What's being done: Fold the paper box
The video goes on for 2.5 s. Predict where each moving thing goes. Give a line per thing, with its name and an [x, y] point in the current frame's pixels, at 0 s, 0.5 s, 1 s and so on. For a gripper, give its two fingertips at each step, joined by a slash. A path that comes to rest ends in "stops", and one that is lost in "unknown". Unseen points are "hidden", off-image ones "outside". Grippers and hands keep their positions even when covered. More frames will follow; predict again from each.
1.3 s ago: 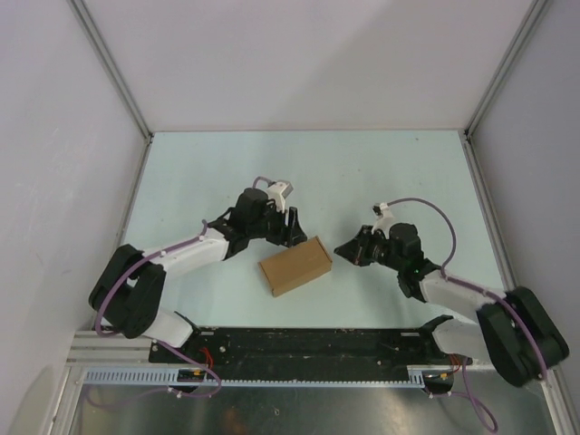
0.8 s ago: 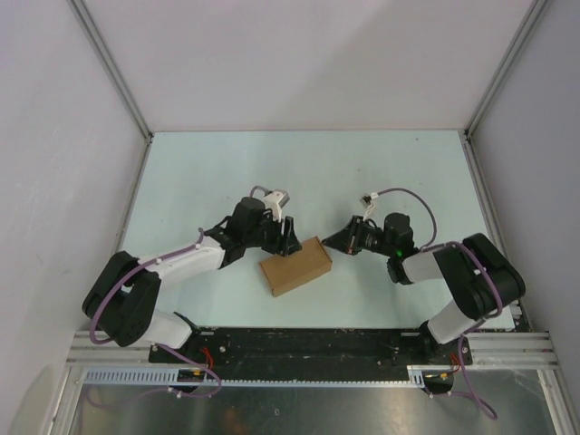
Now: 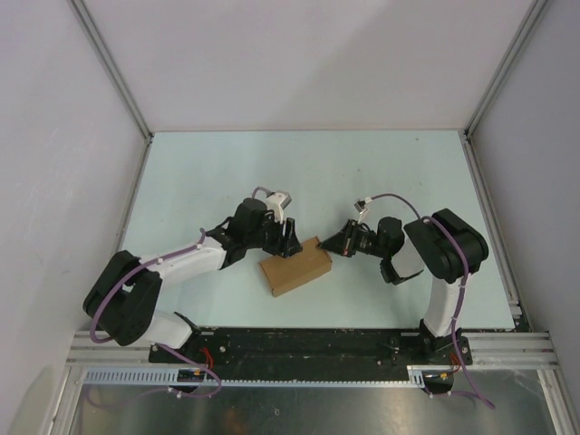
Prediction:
robot's left gripper: [289, 243]/[302, 248] [289, 243]/[302, 248] [286, 237]/[301, 243] [266, 228]/[288, 234] [231, 240]/[260, 240] [215, 249]/[245, 245]
robot's right gripper: [318, 244]/[318, 244] [317, 244]/[317, 244] [319, 238]/[319, 238] [348, 228]/[354, 228] [367, 247]/[390, 255] [389, 252]/[412, 270]

